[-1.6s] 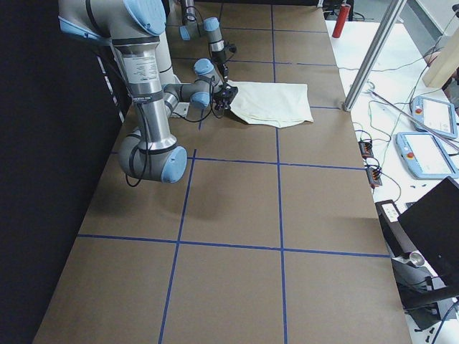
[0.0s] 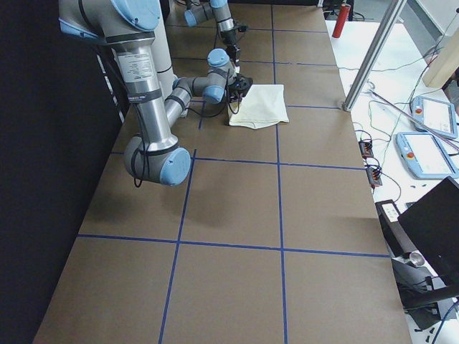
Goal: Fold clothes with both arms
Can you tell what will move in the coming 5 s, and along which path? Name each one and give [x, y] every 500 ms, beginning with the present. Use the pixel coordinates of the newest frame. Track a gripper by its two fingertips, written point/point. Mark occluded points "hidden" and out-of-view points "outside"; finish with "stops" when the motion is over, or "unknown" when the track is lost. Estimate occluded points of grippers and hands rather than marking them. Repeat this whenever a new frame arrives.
cream cloth garment: [257, 105] [260, 105] [262, 105] [263, 105] [265, 106] [266, 106] [267, 106] [267, 106] [267, 106] [269, 106] [271, 106]
robot's left gripper: [237, 67]/[238, 67] [253, 69]/[253, 69] [267, 71]/[267, 71] [273, 75]/[274, 75] [279, 78]/[279, 79] [290, 73]/[293, 75] [285, 67]/[290, 70] [283, 66]/[288, 68] stops
robot's right gripper: [241, 100]/[240, 100] [256, 103]/[255, 103] [267, 107]/[267, 107] [273, 110]/[272, 111] [277, 113]/[276, 114] [293, 110]/[290, 118] [281, 100]/[278, 110] [265, 104]/[265, 104] [272, 108]/[272, 108] [292, 113]/[292, 113] [310, 121]/[310, 121]

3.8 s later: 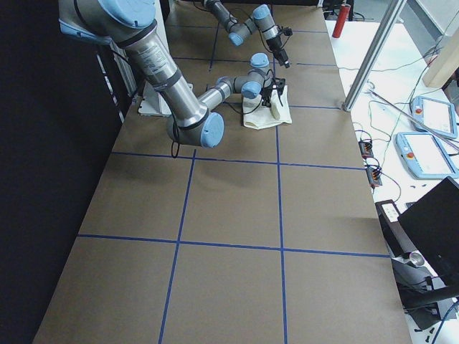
robot's left gripper: [282, 66]/[288, 68] [282, 67]/[287, 69] [281, 68]/[287, 70] [284, 58]/[287, 61] [287, 22]/[286, 26] outside outside outside outside stops
robot's right gripper: [269, 106]/[269, 106] [285, 111]/[285, 111] [305, 119]/[305, 119] [316, 139]/[316, 139] [317, 186]/[317, 186] [302, 218]/[302, 218] [270, 218]/[270, 220] [258, 208]/[259, 230] [256, 205]/[257, 231] [258, 210]/[259, 235] [262, 215]/[265, 241]

